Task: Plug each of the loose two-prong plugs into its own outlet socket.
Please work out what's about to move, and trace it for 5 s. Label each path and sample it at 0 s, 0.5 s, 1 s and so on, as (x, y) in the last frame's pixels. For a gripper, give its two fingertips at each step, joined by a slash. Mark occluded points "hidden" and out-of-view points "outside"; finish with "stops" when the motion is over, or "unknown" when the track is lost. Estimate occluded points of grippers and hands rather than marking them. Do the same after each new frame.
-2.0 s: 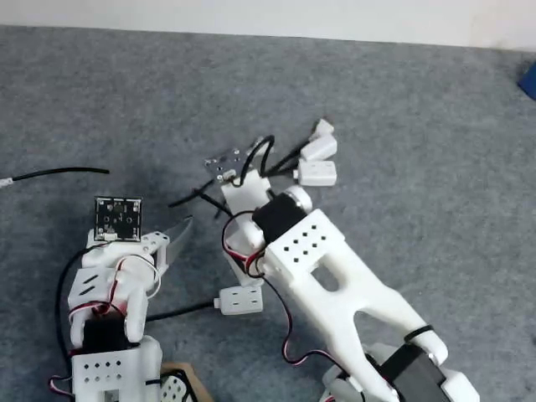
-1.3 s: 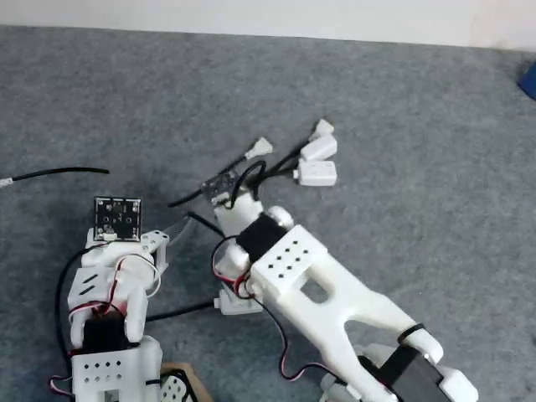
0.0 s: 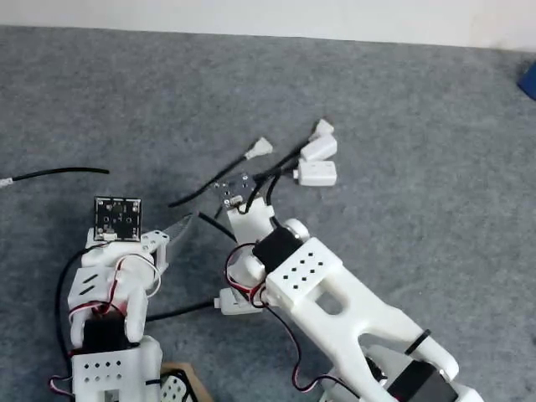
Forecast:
white outlet socket with black cord: (240, 300) (240, 300) (243, 300) (241, 302) (250, 305) (251, 301) (248, 292) stops
left gripper: (111, 230)/(191, 216) (111, 230)/(191, 216) (111, 230)/(191, 216) (111, 230)/(191, 216) (111, 230)/(191, 216) (117, 231)/(196, 223) (130, 234)/(209, 241) (154, 255)/(207, 297) (178, 260)/(189, 320) (225, 268)/(228, 320) (236, 271)/(241, 319)
right gripper: (249, 301)/(265, 293) (250, 300)/(266, 292) (251, 299)/(268, 292) (247, 302)/(265, 293) (246, 301)/(269, 291) (275, 258)/(309, 248) (377, 202)/(411, 205) (342, 248)/(373, 244) (330, 261)/(360, 256) (342, 256)/(371, 254) (345, 255)/(374, 254)

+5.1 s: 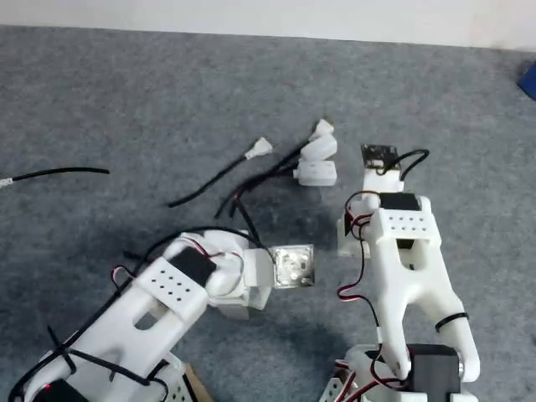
white outlet socket with black cord: (248, 291) (248, 291) (249, 289) (239, 269) (210, 227) (173, 202) hidden hidden hidden hidden hidden
left gripper: (236, 271)/(241, 319) (225, 265)/(228, 306) (227, 270)/(231, 307) (218, 254)/(225, 287) (190, 214)/(204, 243) (90, 193)/(115, 214) outside outside outside (88, 159)/(126, 180) (250, 155)/(281, 172)
right gripper: (345, 255)/(374, 254) (336, 260)/(365, 256) (334, 262)/(363, 258) (334, 262)/(363, 258) (334, 262)/(363, 258) (334, 262)/(363, 258) (333, 264)/(362, 259) (332, 265)/(361, 260) (332, 265)/(361, 260) (333, 265)/(363, 260) (429, 241)/(455, 256)

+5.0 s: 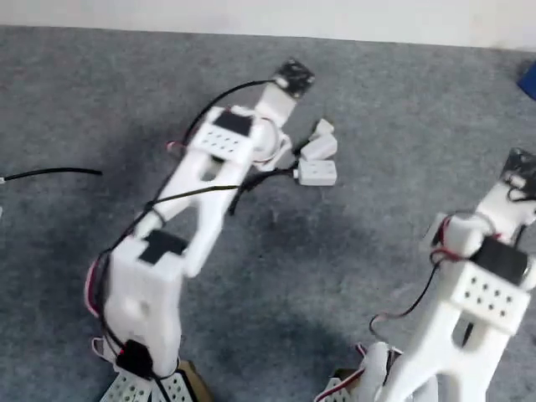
white outlet socket with black cord: (317, 173) (331, 181) (355, 213) (363, 219) (362, 219) (378, 224) (385, 229) (393, 228) (394, 228) (398, 227) (402, 225)
left gripper: (250, 155)/(281, 172) (284, 160)/(310, 181) (311, 185)/(335, 216) (322, 196)/(345, 234) (318, 193)/(323, 235) (348, 205)/(352, 236) (359, 214)/(363, 243) (365, 217)/(368, 244) (365, 216)/(368, 248) (367, 212)/(370, 243) (369, 206)/(372, 235)
right gripper: (429, 241)/(455, 256) (399, 278)/(426, 289) (392, 280)/(420, 289) (417, 284)/(442, 298) (466, 295)/(484, 318) (466, 295)/(484, 318) (458, 291)/(477, 314) (451, 289)/(471, 311) (446, 288)/(467, 309) (463, 309)/(478, 332) (485, 336)/(494, 361)

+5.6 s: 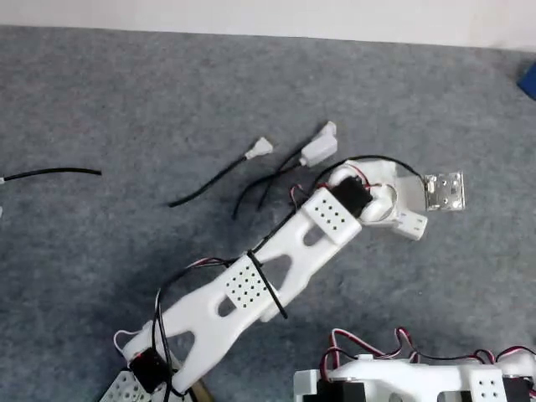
white outlet socket with black cord: (408, 224) (410, 225) (409, 235) (405, 247) (385, 241) hidden hidden hidden (240, 285) (241, 284) (245, 284)
left gripper: (372, 199)/(374, 225) (373, 202)/(375, 227) (379, 211)/(380, 238) (383, 227)/(382, 254) (367, 222)/(367, 249) (273, 203)/(287, 223) (215, 211)/(238, 229) (213, 239)/(234, 263) (211, 267)/(231, 296) (210, 275)/(232, 304) (209, 269)/(236, 295)
right gripper: (511, 369)/(513, 396) (508, 340)/(514, 367) (513, 324)/(522, 350) (509, 315)/(519, 342) (494, 303)/(508, 328) (421, 294)/(444, 306) (372, 295)/(400, 296) (361, 299)/(389, 296) (351, 303)/(379, 296) (347, 305)/(374, 296) (347, 305)/(374, 296)

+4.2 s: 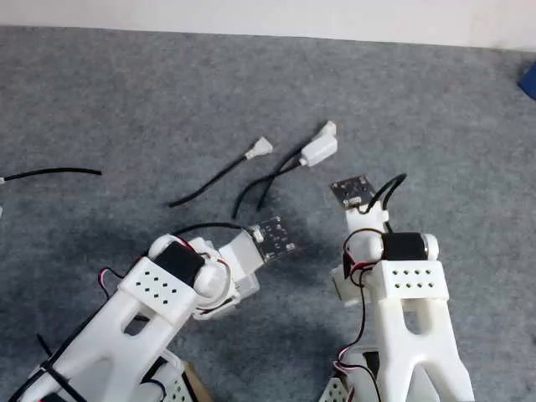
white outlet socket with black cord: (240, 285) (243, 284) (246, 283) (248, 283) (249, 284) (250, 286) (246, 280) (222, 251) (218, 249) (221, 249) hidden
left gripper: (210, 278)/(229, 309) (209, 273)/(233, 300) (208, 267)/(237, 291) (203, 259)/(236, 281) (196, 253)/(231, 274) (199, 263)/(235, 285) (202, 272)/(239, 296) (185, 253)/(220, 272) (185, 251)/(223, 272) (196, 249)/(229, 269) (202, 248)/(228, 268)

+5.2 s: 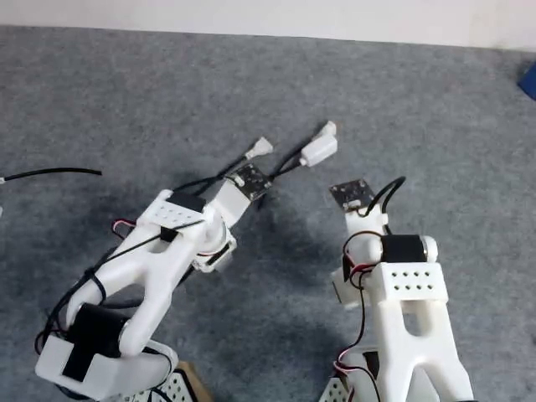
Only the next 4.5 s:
white outlet socket with black cord: hidden hidden hidden (249, 287) (249, 275) (248, 263) (255, 270) (255, 270) (256, 263) (256, 256)
left gripper: (202, 248)/(226, 268) (234, 276)/(249, 304) (216, 272)/(245, 301) (199, 267)/(241, 296) (191, 256)/(237, 282) (183, 245)/(232, 267) (178, 240)/(224, 265) (199, 251)/(248, 279) (194, 246)/(238, 270) (190, 240)/(229, 261)
right gripper: (347, 307)/(374, 299) (347, 307)/(374, 299) (354, 305)/(382, 299) (359, 304)/(388, 298) (358, 304)/(387, 299) (357, 305)/(386, 300) (356, 307)/(385, 301) stops

